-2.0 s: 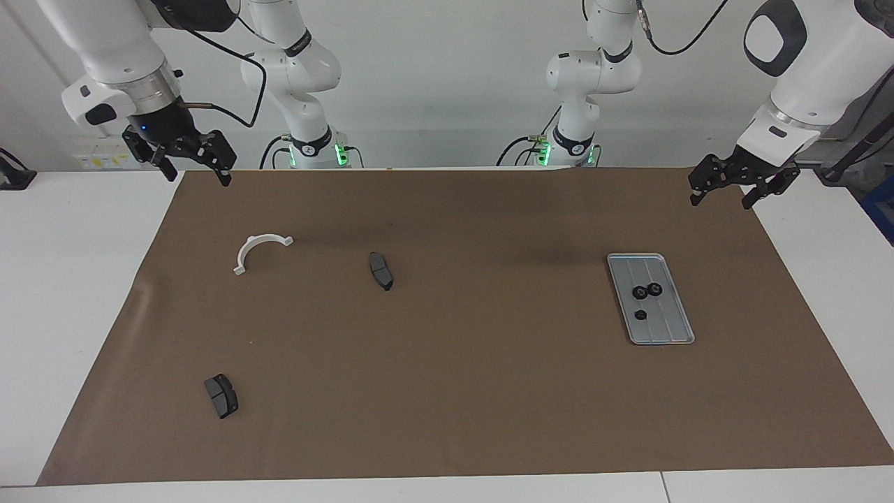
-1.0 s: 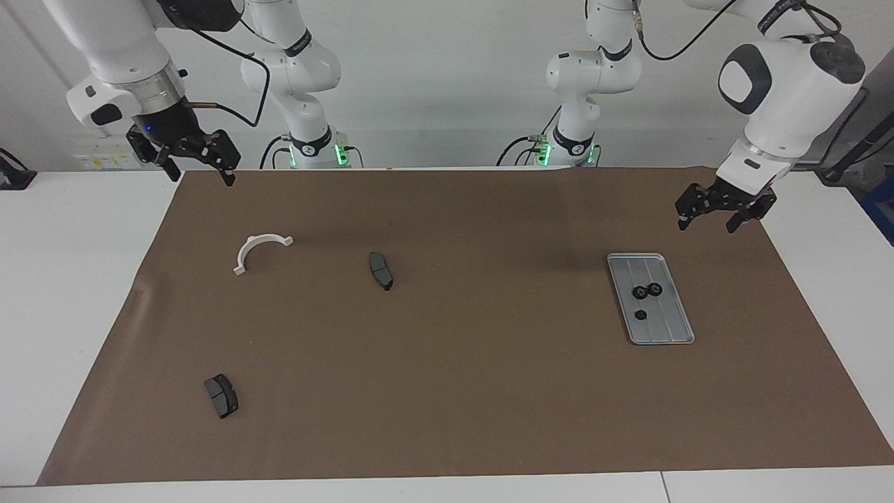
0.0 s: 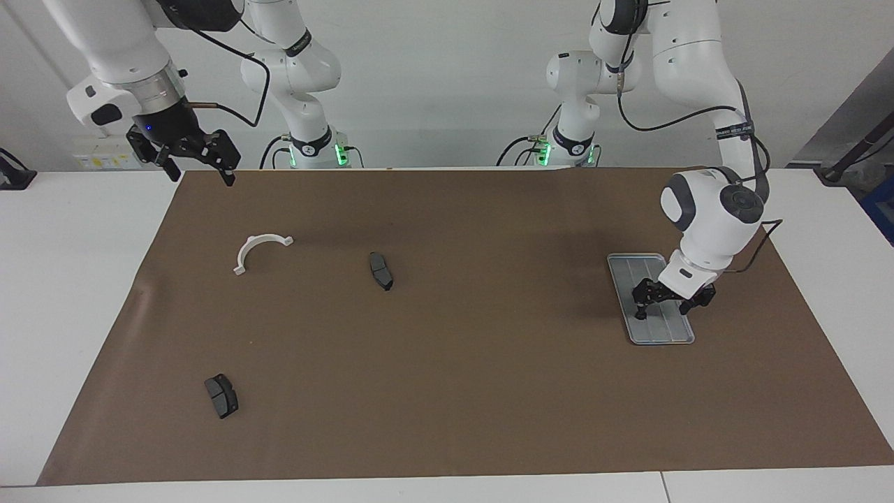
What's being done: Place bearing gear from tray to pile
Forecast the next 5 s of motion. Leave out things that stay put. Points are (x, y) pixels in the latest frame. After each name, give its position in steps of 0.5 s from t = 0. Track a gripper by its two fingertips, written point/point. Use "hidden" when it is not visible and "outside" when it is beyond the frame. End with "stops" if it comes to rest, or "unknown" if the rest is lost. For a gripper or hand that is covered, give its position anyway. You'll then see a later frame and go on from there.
small black bearing gear: (640, 314) (640, 314) (640, 314) (640, 314) (640, 315) (643, 317) (558, 306) (469, 290) (462, 293) stops
robot's left gripper: (635, 313)/(674, 315) (631, 316)/(669, 317) (634, 317)/(662, 318) (637, 318)/(654, 318) (639, 318)/(649, 318) (635, 321)/(646, 321) (535, 312)/(545, 310) (465, 292)/(475, 290) (458, 296)/(488, 292) (586, 301)/(627, 298) (651, 291)/(692, 304)

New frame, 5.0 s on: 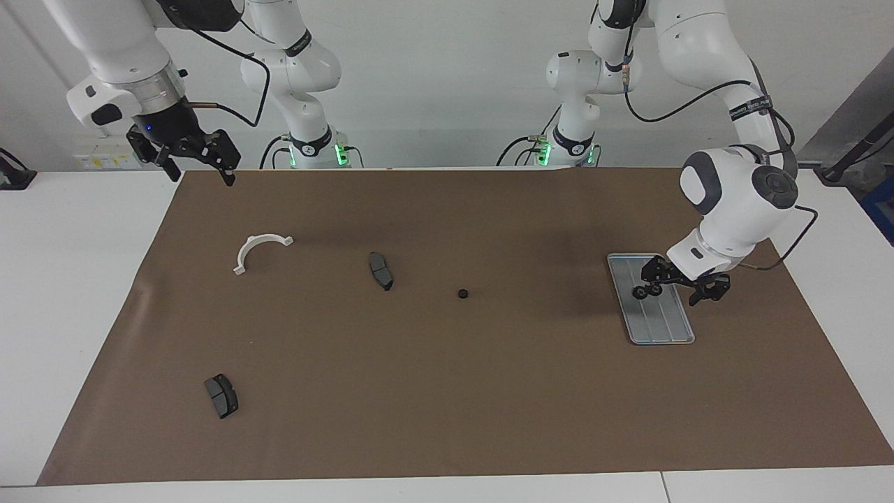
small black bearing gear: (462, 293) (462, 293) (462, 293) (462, 293) (462, 293) (462, 293) (462, 293) (462, 293) (462, 293) (456, 294) (405, 294)
black bearing gear: (640, 292) (640, 292) (640, 292) (640, 292) (640, 292) (640, 292) (640, 292) (641, 292) (632, 292) (614, 293) (571, 289)
robot's left gripper: (650, 290)/(691, 303) (648, 281)/(682, 306) (639, 278)/(663, 305) (632, 280)/(650, 304) (631, 282)/(646, 303) (633, 283)/(647, 301) (636, 287)/(645, 298) (640, 290)/(653, 299) (617, 293)/(632, 296) (602, 294)/(617, 294) (563, 290)/(577, 289)
robot's right gripper: (179, 178)/(229, 182) (259, 221)/(307, 220) (366, 254)/(410, 256) (420, 278)/(459, 282) (444, 289)/(480, 291) (449, 294)/(477, 295) (450, 291)/(475, 292) (456, 292)/(472, 292) (459, 293)/(469, 293) (456, 295)/(465, 295) (393, 291)/(403, 293)

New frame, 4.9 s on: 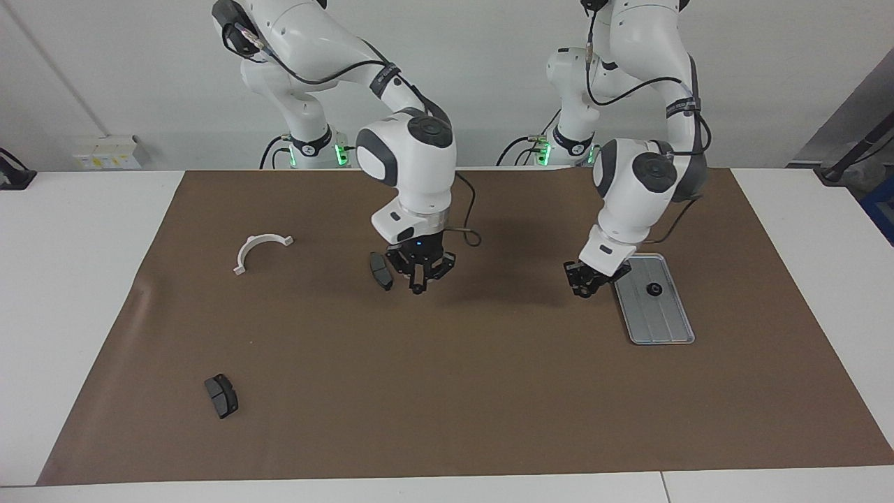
small black bearing gear: (418, 289) (345, 316) (298, 355) (296, 373) stops
black bearing gear: (580, 291) (528, 279) (485, 283) (479, 287) stops
robot's left gripper: (578, 292)/(592, 291) (501, 282)/(515, 280) (471, 286)/(485, 284) (483, 288)/(514, 288) (600, 288)/(633, 295) (650, 282)/(683, 298) (656, 281)/(681, 300) (654, 280)/(674, 298) (647, 278)/(666, 296) (646, 278)/(662, 294) (649, 281)/(658, 291)
robot's right gripper: (412, 287)/(422, 289) (311, 325)/(322, 326) (288, 358)/(298, 360) (277, 363)/(305, 367) (292, 329)/(335, 331) (399, 288)/(442, 289) (449, 278)/(488, 281) (463, 286)/(500, 287) (463, 287)/(495, 288) (467, 288)/(491, 289) (473, 291)/(486, 292)

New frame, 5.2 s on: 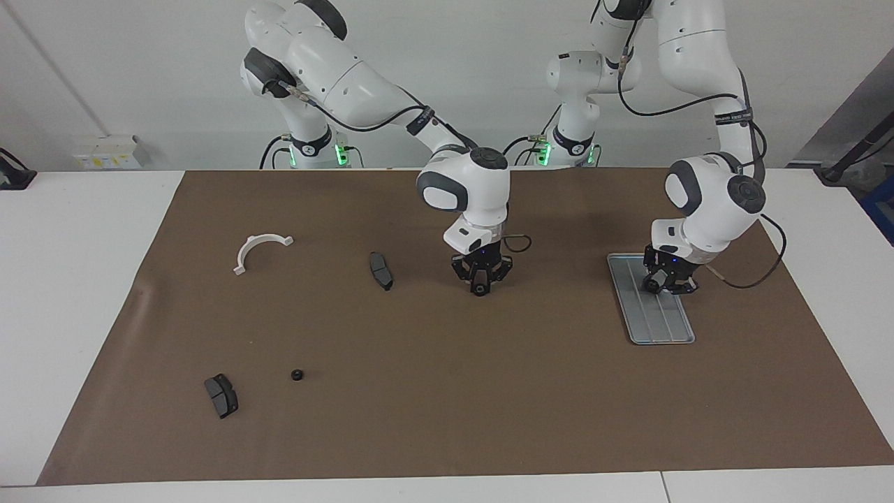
black bearing gear: (479, 289) (472, 286) (312, 312) (257, 330) stops
black bearing gear: (651, 286) (656, 288) (568, 285) (492, 276) (459, 279) stops
robot's left gripper: (649, 281)/(659, 291) (641, 290)/(655, 297) (559, 287)/(573, 288) (480, 274)/(494, 275) (447, 275)/(466, 276) (476, 287)/(515, 287) (601, 268)/(642, 270) (668, 237)/(711, 237) (677, 206)/(723, 207) stops
robot's right gripper: (469, 291)/(483, 292) (410, 281)/(426, 284) (297, 314)/(313, 315) (250, 329)/(265, 328) (241, 336)/(262, 334) (232, 328)/(273, 327) (295, 306)/(338, 308) (393, 282)/(434, 286) (441, 285)/(479, 288) (447, 282)/(483, 284) (449, 285)/(485, 285)

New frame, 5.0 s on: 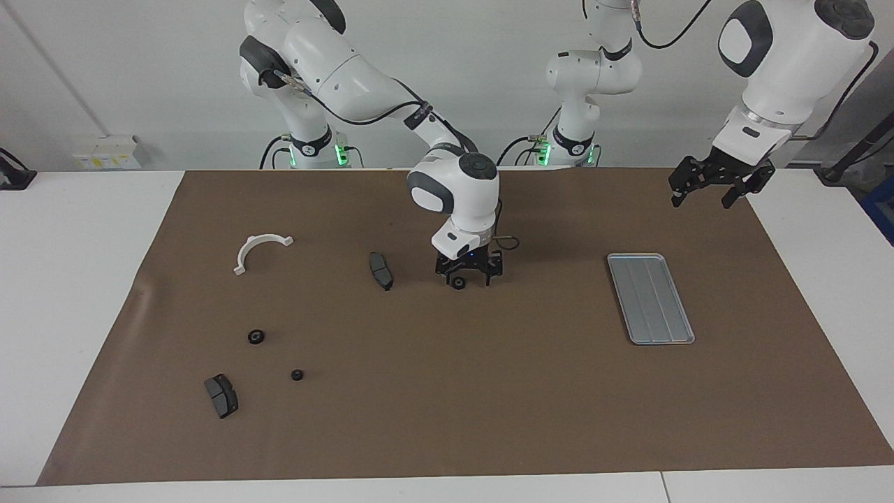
black bearing gear: (458, 282) (458, 282) (458, 282) (460, 282) (460, 282) (453, 284) (403, 283) (295, 303) stops
robot's right gripper: (449, 285)/(485, 285) (445, 283)/(478, 284) (451, 285)/(473, 285) (453, 285)/(467, 286) (451, 286)/(465, 286) (382, 283)/(398, 286) (302, 297)/(318, 298) (286, 305)/(301, 304) (289, 306)/(304, 305) (264, 308)/(305, 308) (231, 275)/(278, 277)

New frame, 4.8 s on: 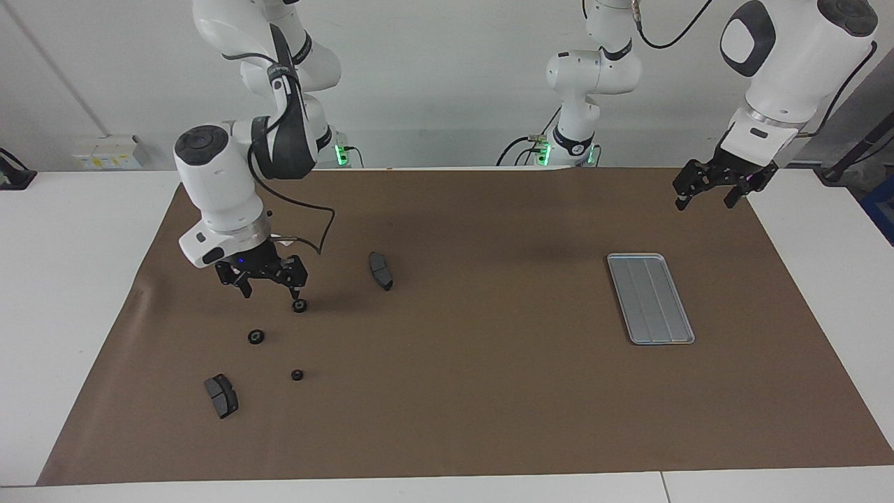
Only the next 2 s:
robot's right gripper: (250, 294)/(294, 296) (203, 242)/(252, 246) (179, 202)/(229, 207) (182, 199)/(232, 203) (183, 193)/(233, 198)

